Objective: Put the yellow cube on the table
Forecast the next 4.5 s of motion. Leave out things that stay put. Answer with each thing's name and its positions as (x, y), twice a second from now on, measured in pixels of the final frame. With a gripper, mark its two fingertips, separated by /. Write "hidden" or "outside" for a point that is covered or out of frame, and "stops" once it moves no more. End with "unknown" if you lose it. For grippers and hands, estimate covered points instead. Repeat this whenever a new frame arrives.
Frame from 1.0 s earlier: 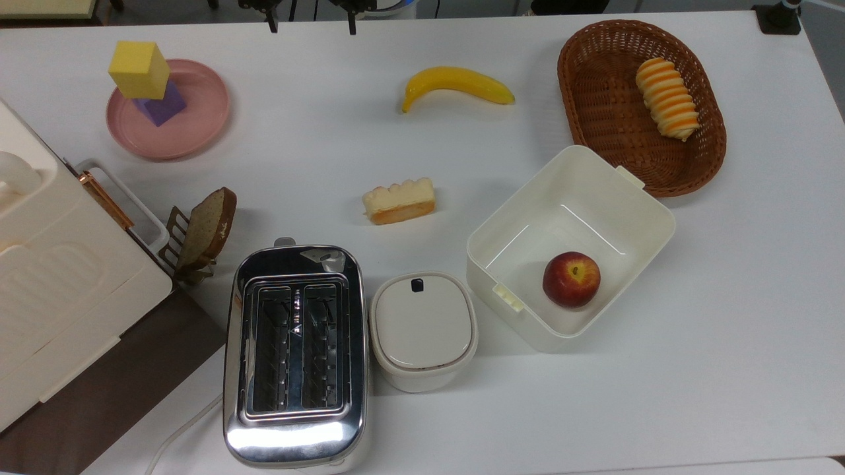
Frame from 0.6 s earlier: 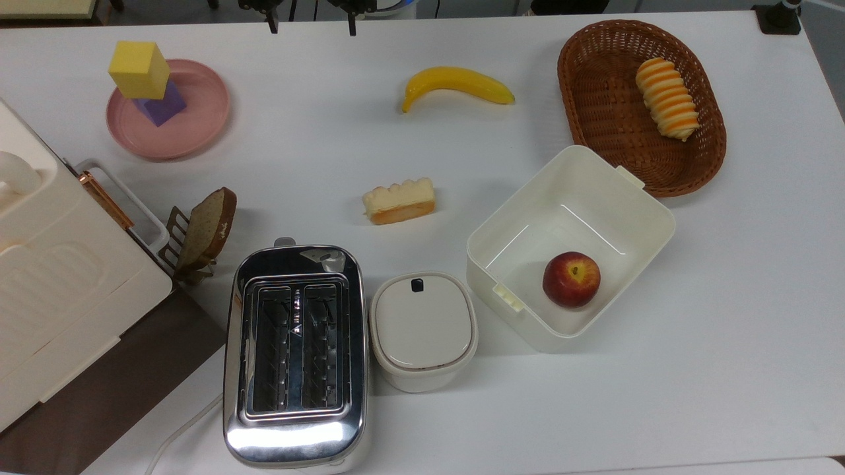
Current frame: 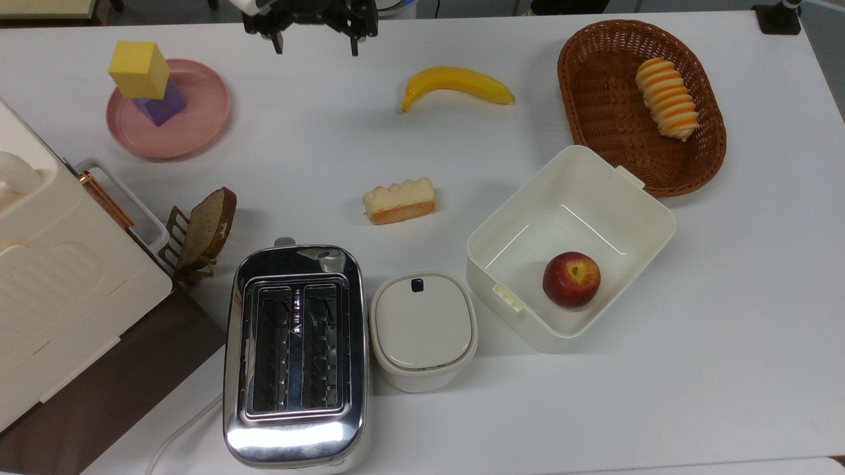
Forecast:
yellow cube: (139, 70) (139, 70) (139, 70) (139, 70) (139, 70) (139, 70) (142, 58) (207, 53) (366, 96) (403, 113)
gripper: (281, 45)/(350, 47) (300, 61)/(365, 59) (305, 81)/(368, 77) (220, 61)/(286, 62) (122, 48)/(185, 47) (107, 60)/(166, 61) (123, 72)/(165, 72) (189, 54)/(226, 51) (352, 90)/(388, 89) (400, 97)/(455, 97)

